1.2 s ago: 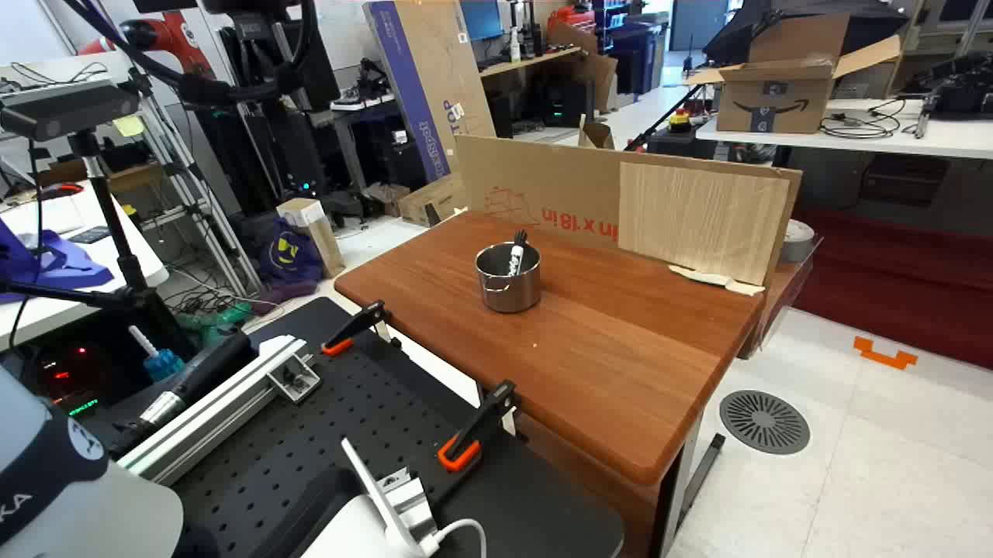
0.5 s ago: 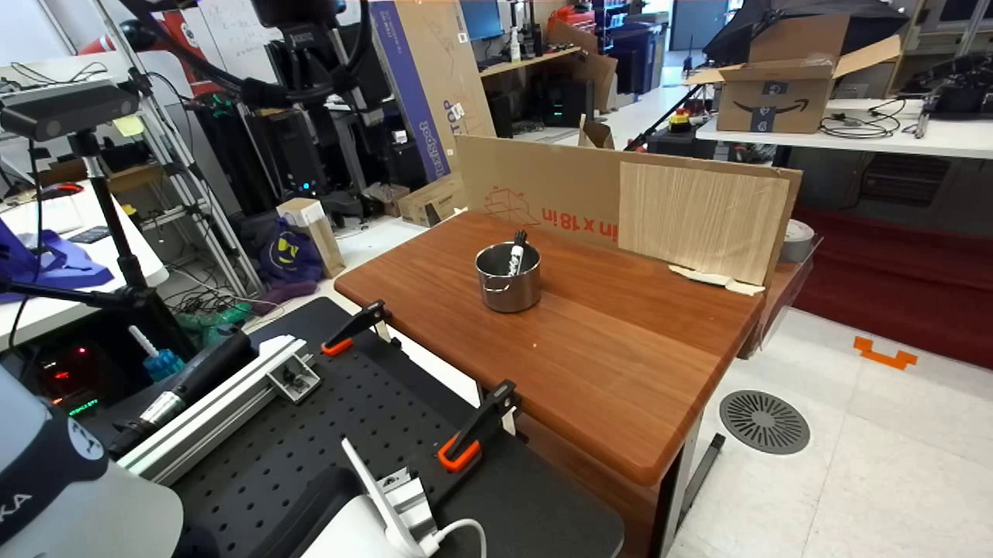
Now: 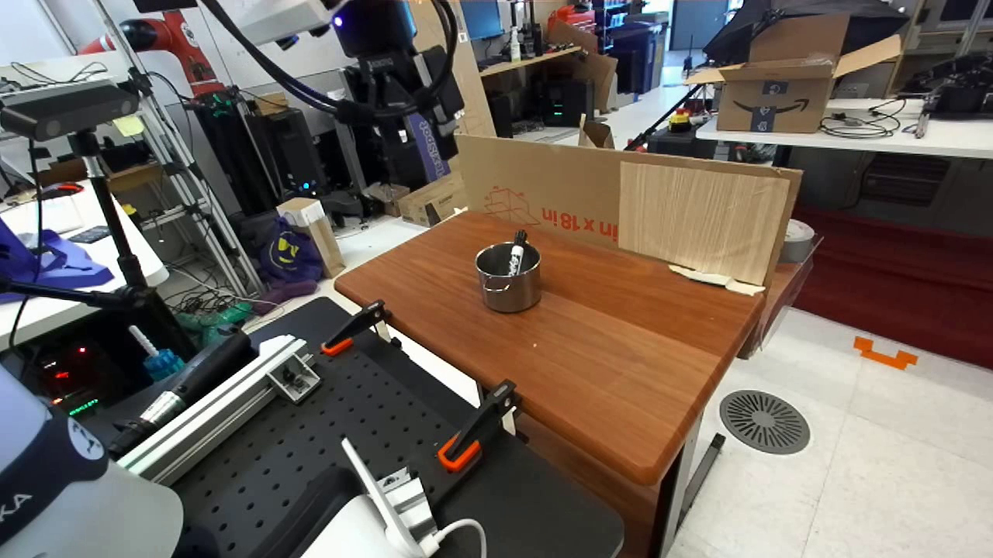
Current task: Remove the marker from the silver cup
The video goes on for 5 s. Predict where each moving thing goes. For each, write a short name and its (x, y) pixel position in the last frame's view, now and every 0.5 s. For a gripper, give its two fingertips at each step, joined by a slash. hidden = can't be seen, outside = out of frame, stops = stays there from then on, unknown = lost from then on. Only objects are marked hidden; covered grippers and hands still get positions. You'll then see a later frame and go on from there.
white marker with black cap: (515, 262) (515, 262) (515, 262) (515, 262) (515, 262) (516, 261) (517, 250) (505, 214) (472, 191) (448, 208) (449, 230)
gripper: (450, 156)/(401, 155) (513, 182)/(461, 179) (535, 208)/(482, 202) (546, 228)/(495, 220) (539, 239)/(503, 233) (529, 239)/(519, 237) (535, 230)/(524, 228) (522, 182)/(511, 182) (480, 146)/(470, 147) (460, 179)/(450, 179) (461, 203)/(452, 203)

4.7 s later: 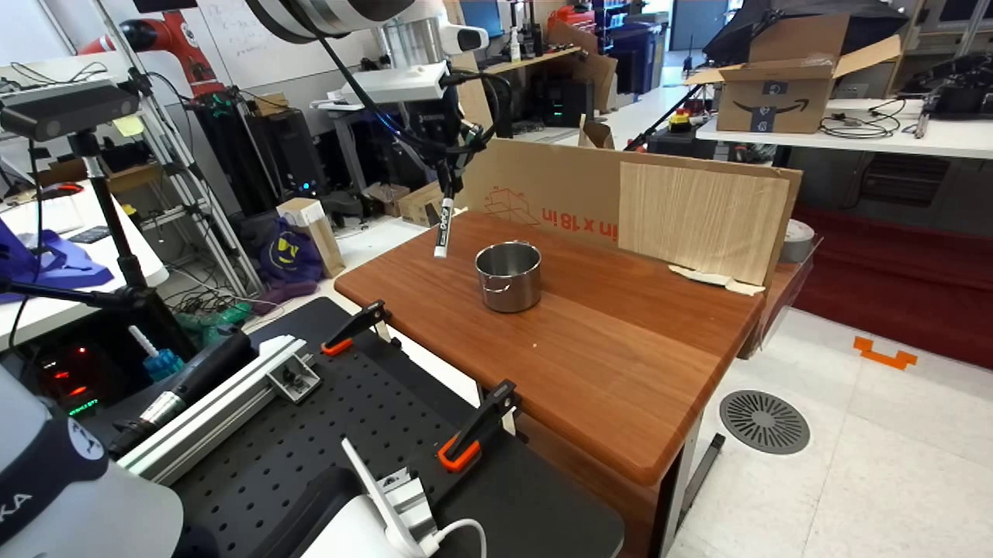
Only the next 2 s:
white marker with black cap: (445, 220) (450, 235) (455, 253) stops
gripper: (459, 190)/(449, 190) (463, 209)/(454, 209) (473, 231)/(465, 230) (480, 243)/(472, 242) (486, 243)/(473, 241)

